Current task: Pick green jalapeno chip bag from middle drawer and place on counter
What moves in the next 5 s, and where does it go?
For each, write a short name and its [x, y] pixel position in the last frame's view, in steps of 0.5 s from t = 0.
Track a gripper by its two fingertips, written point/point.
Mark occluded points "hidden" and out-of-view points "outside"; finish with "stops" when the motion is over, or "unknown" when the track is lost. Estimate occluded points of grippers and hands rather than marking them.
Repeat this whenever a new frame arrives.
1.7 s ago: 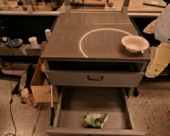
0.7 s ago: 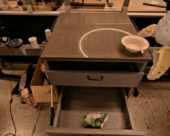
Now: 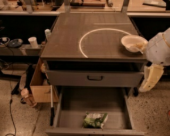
robot gripper with yellow fingers: [142, 90]/[130, 48] [136, 99]/[126, 60] [129, 108]/[122, 70] [123, 114]/[120, 76] [122, 114]/[119, 77] [121, 115]/[118, 80] [117, 116]/[116, 85] [114, 120]/[114, 90] [112, 130]/[114, 99] [111, 132]/[114, 100] [110, 134]/[113, 102]

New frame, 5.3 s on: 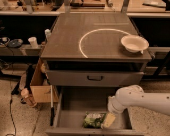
green jalapeno chip bag: [95, 120] [95, 120] [95, 120] [95, 120] [95, 120] [95, 121] [93, 121] [93, 121] [93, 120] [94, 110] [95, 101]
robot gripper with yellow fingers: [105, 126]/[109, 98] [100, 121]/[104, 96] [97, 118]/[100, 95] [97, 122]/[100, 99] [97, 126]/[101, 103] [98, 124]/[99, 112] [99, 120]/[98, 117] [98, 119]/[97, 116] [97, 116]/[97, 114] [98, 107]/[98, 104] [99, 97]/[99, 95]

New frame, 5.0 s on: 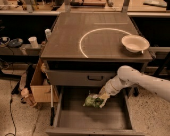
green jalapeno chip bag: [95, 101] [99, 105] [100, 113] [100, 119] [101, 119] [101, 109] [102, 98] [103, 91] [104, 81] [103, 71] [100, 63]
robot gripper with yellow fingers: [99, 97]/[99, 95] [103, 102]/[103, 99] [105, 111]/[105, 107] [106, 117]/[106, 112] [107, 116]/[107, 111] [107, 106]/[107, 101] [109, 96]/[109, 90] [111, 88]/[111, 82] [112, 77]/[112, 71] [111, 66]/[111, 60] [106, 56]/[106, 51]

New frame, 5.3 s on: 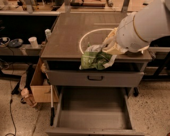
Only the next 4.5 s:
green jalapeno chip bag: [97, 57] [97, 52] [97, 44] [98, 37] [97, 34] [96, 32] [95, 32] [95, 32] [98, 39] [101, 45]
robot gripper with yellow fingers: [103, 50]/[103, 45] [102, 44]/[102, 39] [102, 37]/[102, 33] [102, 30]/[103, 25] [101, 26]/[102, 22] [99, 25]/[100, 21] [98, 24]/[99, 20] [98, 25]/[98, 21] [100, 33]/[101, 22] [101, 40]/[104, 22]

